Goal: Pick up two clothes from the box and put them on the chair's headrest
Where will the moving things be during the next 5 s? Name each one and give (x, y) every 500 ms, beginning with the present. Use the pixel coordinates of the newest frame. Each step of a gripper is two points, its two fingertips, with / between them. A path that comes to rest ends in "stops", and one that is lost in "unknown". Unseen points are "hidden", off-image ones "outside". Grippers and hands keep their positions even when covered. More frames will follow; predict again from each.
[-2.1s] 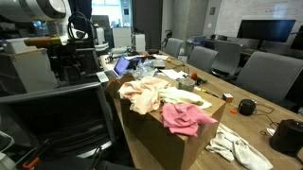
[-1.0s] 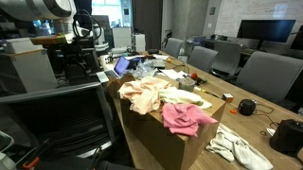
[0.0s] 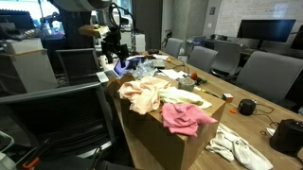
peach cloth: (144, 94) (144, 94) (144, 94) (144, 94) (144, 94) (143, 94) (142, 93) (138, 90) (122, 79) (107, 69) (88, 69)
gripper: (123, 67)/(111, 64) (132, 77)/(123, 73) (138, 87)/(130, 83) (143, 94)/(137, 87) (141, 98)/(135, 90) (138, 96)/(136, 93) (137, 95)/(136, 94) (132, 86)/(131, 85) (122, 66)/(120, 66) (102, 57)/(100, 57) (84, 56)/(81, 57)

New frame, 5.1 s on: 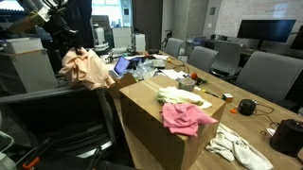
peach cloth: (86, 69) (75, 71) (71, 79) (72, 85) stops
gripper: (82, 56)/(79, 57) (67, 59)/(63, 60) (60, 69)/(56, 70) (64, 79)/(60, 80) (65, 80)/(60, 82) (71, 76)/(54, 82) (80, 71)/(59, 78) (85, 68)/(65, 74) (84, 59)/(63, 65) (85, 52)/(63, 56) (104, 63)/(85, 62)

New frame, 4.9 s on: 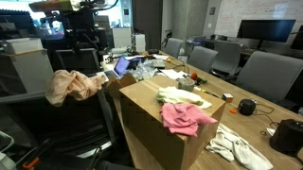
light green cloth: (181, 96) (181, 96) (181, 96) (181, 96) (181, 96) (182, 97) (182, 97) (182, 98) (180, 97) (174, 92) (160, 85)
gripper: (101, 61)/(82, 61) (122, 73)/(107, 68) (141, 81)/(129, 75) (157, 85)/(146, 79) (168, 88)/(158, 83) (173, 94)/(164, 88) (174, 98)/(166, 92) (173, 99)/(168, 94) (170, 97)/(169, 96) (165, 91)/(164, 90) (156, 79)/(155, 78)

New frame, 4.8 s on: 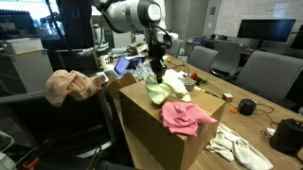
light green cloth: (167, 88) (149, 80) (133, 69) (118, 52) (96, 46) (81, 50) (68, 53) (62, 57) (64, 60) (67, 66) (69, 73)
gripper: (160, 83)/(159, 82) (147, 73)/(146, 72) (131, 60)/(130, 59) (118, 41)/(116, 41) (96, 34)/(93, 34) (79, 36)/(76, 36) (67, 37)/(63, 38) (60, 42)/(56, 43) (62, 44)/(59, 45) (67, 51)/(64, 51) (72, 59)/(69, 59)

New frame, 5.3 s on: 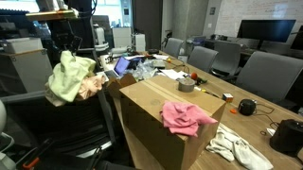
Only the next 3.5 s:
light green cloth: (70, 76) (71, 78) (71, 81) stops
gripper: (74, 62)/(72, 62) (79, 69)/(76, 69) (79, 75)/(76, 75) (79, 75)/(77, 76) (83, 74)/(72, 76) (87, 70)/(68, 73) (91, 61)/(73, 64) (99, 51)/(82, 54)

